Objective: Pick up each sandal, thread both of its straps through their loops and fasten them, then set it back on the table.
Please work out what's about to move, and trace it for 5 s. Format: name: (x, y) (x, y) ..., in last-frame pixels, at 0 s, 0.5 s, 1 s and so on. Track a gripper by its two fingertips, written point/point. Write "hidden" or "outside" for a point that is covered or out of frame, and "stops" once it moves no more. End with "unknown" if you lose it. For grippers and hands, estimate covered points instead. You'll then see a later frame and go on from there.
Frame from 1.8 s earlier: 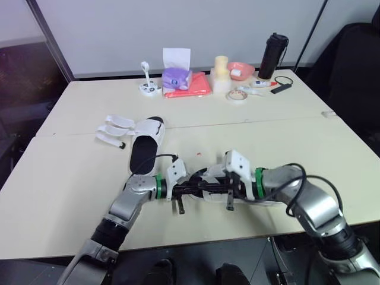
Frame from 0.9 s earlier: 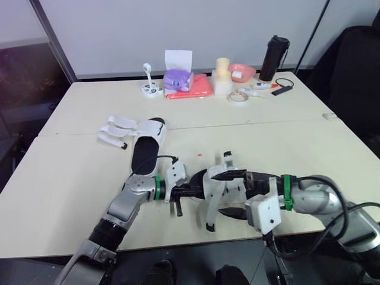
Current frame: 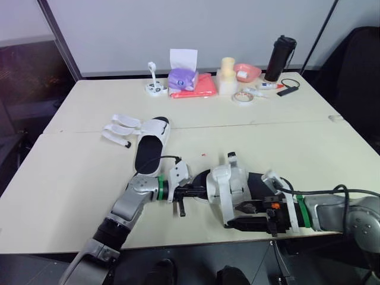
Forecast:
right gripper: (234, 207)/(226, 223) (214, 210)/(210, 213) (214, 209)/(212, 211) (208, 172)/(206, 174) (206, 167)/(204, 169) (207, 172)/(205, 174) (209, 175)/(207, 177) (213, 177)/(211, 179) (216, 181)/(214, 185) (219, 182)/(214, 194) (223, 183)/(213, 203)

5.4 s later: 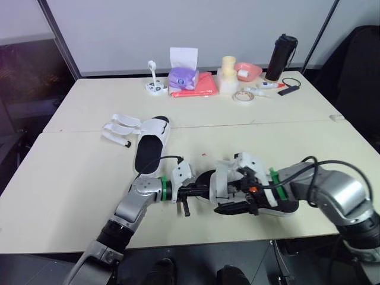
white sandal with black insole: (245, 191) (244, 189) (243, 188) (240, 181) stops
right gripper: (226, 184)/(213, 210) (236, 197)/(233, 217) (228, 204)/(218, 217) (220, 199)/(212, 212) (219, 199)/(213, 208) (217, 199)/(214, 205) (218, 216)/(216, 220) (223, 235)/(221, 239) (222, 219)/(220, 222) (217, 182)/(215, 186) (223, 155)/(215, 166)

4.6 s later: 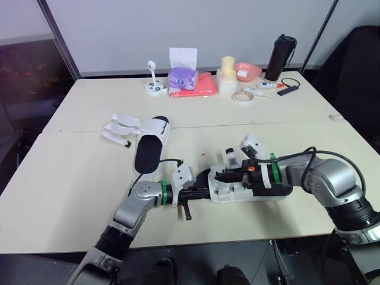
right gripper: (216, 175)/(214, 178) (224, 150)/(215, 163) (223, 157)/(214, 170) (214, 163)/(210, 169) (208, 167)/(206, 171) (208, 166)/(206, 169) (211, 162)/(209, 165) (213, 160)/(211, 163) (223, 150)/(214, 159) (223, 143)/(215, 157) (251, 137)/(240, 149)

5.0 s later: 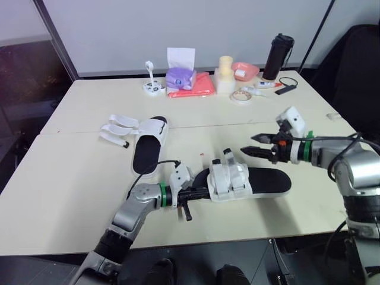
white sandal with black insole: (239, 181) (238, 184) (236, 184) (234, 183) (237, 174) (260, 142) (267, 144) (267, 144) (267, 144) (269, 145) (270, 145)
white sandal with black insole: (147, 142) (147, 142) (145, 142) (143, 143) (141, 143) (141, 143) (137, 144) (138, 143) (139, 143) (140, 143) (142, 143)
left gripper: (218, 191)/(218, 195) (192, 171)/(199, 181) (189, 165)/(196, 175) (187, 161)/(193, 171) (187, 162)/(193, 171) (188, 163)/(195, 172) (189, 161)/(196, 171) (185, 157)/(193, 167) (182, 153)/(191, 162) (165, 141)/(175, 151) (146, 126)/(156, 138)
right gripper: (251, 137)/(240, 149) (261, 156)/(252, 174) (239, 161)/(238, 176) (219, 165)/(224, 177) (221, 158)/(223, 162) (255, 117)/(253, 122) (264, 124)/(261, 129) (256, 134)/(249, 148) (247, 144)/(236, 166) (240, 148)/(228, 170) (234, 151)/(221, 171)

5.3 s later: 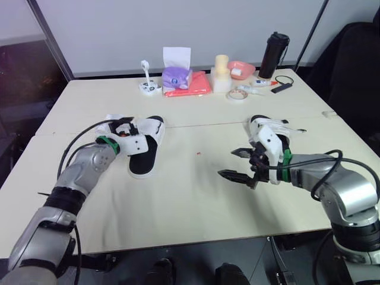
white sandal with black insole: (271, 145) (271, 145) (271, 145) (271, 145) (271, 145) (271, 145) (270, 145) (266, 143) (262, 142) stops
white sandal with black insole: (143, 143) (145, 143) (148, 144) (181, 170) (186, 176) (185, 178) (184, 179) (182, 179) stops
left gripper: (134, 117)/(144, 131) (148, 118)/(154, 128) (159, 123)/(161, 127) (200, 159)/(199, 162) (204, 165)/(200, 172) (199, 163)/(192, 175) (192, 166)/(184, 179) (179, 174)/(176, 182) (167, 182)/(167, 185) (165, 168)/(167, 172) (164, 154)/(166, 159)
right gripper: (230, 152)/(217, 172) (230, 154)/(217, 174) (229, 155)/(217, 176) (248, 140)/(235, 160) (251, 138)/(237, 159) (250, 140)/(235, 161) (246, 141)/(232, 162) (240, 142)/(227, 163) (233, 144)/(221, 164) (224, 157)/(216, 172) (215, 170)/(211, 179)

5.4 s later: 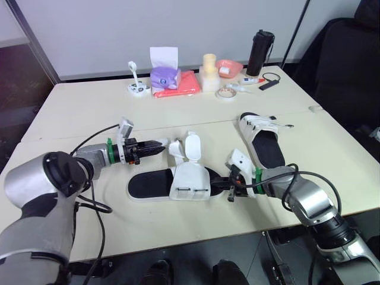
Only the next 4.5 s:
left gripper: (163, 143)/(166, 148) (176, 143)/(178, 146) (189, 142)/(190, 145) (180, 140)/(181, 142) (178, 137)/(178, 138) (184, 131)/(185, 133) (179, 116)/(180, 118) (182, 111)/(183, 112) (183, 122)/(184, 124) (193, 184)/(193, 186)

